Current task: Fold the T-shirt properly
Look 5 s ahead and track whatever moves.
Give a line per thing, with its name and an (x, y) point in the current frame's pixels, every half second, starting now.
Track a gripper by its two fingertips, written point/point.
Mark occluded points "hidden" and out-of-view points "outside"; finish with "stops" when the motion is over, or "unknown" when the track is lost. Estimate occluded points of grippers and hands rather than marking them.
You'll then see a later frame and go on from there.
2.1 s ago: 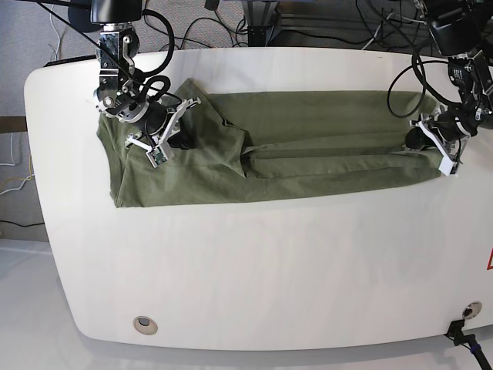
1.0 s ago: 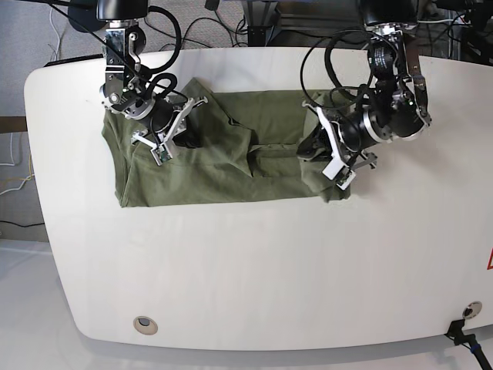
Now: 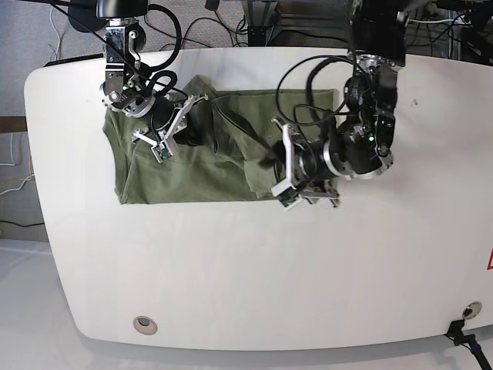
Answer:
olive green T-shirt: (219, 144) (219, 144) (220, 143) (221, 142) (222, 141) (222, 141) (222, 141) (229, 141) (247, 143) (287, 147) (293, 142)
robot's left gripper: (273, 185)/(260, 167) (298, 155)/(298, 154) (252, 180)/(252, 180) (269, 181)/(268, 181) (305, 151)/(305, 151) (320, 155)/(320, 155) (323, 155)/(323, 155) (323, 155)/(323, 154) (325, 153)/(324, 153) (324, 153)/(324, 153) (355, 174)/(355, 173)
robot's right gripper: (196, 142)/(196, 142) (196, 142)/(196, 142) (201, 141)/(201, 141) (202, 141)/(201, 141) (202, 137)/(194, 141) (156, 178)/(121, 187) (119, 150)/(95, 143) (166, 157)/(146, 153) (196, 170)/(193, 171) (302, 167)/(299, 168) (319, 161)/(296, 174)

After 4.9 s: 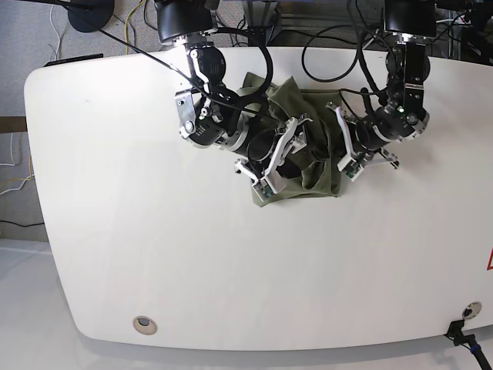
olive green T-shirt: (293, 142) (293, 142) (293, 142) (293, 142) (293, 142) (293, 142) (295, 140) (296, 136) (296, 139) (300, 150) (295, 158)
robot's left gripper: (336, 158)/(336, 158) (428, 216)/(428, 216) (423, 204)/(423, 204) (422, 194)/(422, 194) (421, 195)/(421, 195) (414, 195)/(414, 195) (415, 195)/(414, 195) (421, 211)/(421, 211) (325, 154)/(325, 153) (318, 171)/(317, 171) (319, 227)/(319, 227)
robot's right gripper: (323, 161)/(299, 174) (271, 139)/(255, 151) (288, 105)/(277, 116) (327, 107)/(317, 118) (325, 154)/(313, 164) (275, 122)/(264, 132) (341, 125)/(330, 135) (301, 180)/(289, 188) (279, 192)/(266, 198) (258, 180)/(246, 186) (245, 202)/(231, 209)

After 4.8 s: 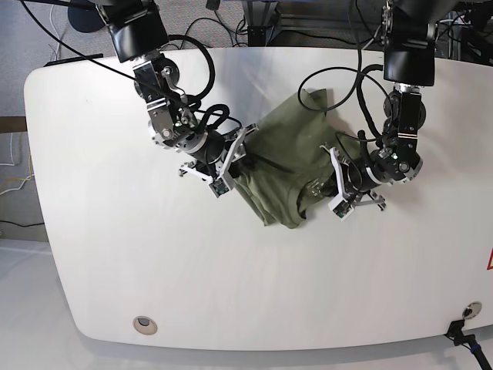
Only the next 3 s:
olive green T-shirt: (297, 158) (294, 158) (287, 161) (283, 163) stops
robot's left gripper: (324, 199)/(324, 199) (308, 170)/(307, 170) (317, 173)/(317, 173) (338, 208)/(338, 208) (384, 171)/(383, 171) (381, 58)/(381, 58) outside
robot's right gripper: (246, 173)/(234, 179) (262, 212)/(248, 218) (250, 187)/(237, 192) (234, 214)/(220, 220) (166, 170)/(151, 172) (178, 51)/(163, 55) outside

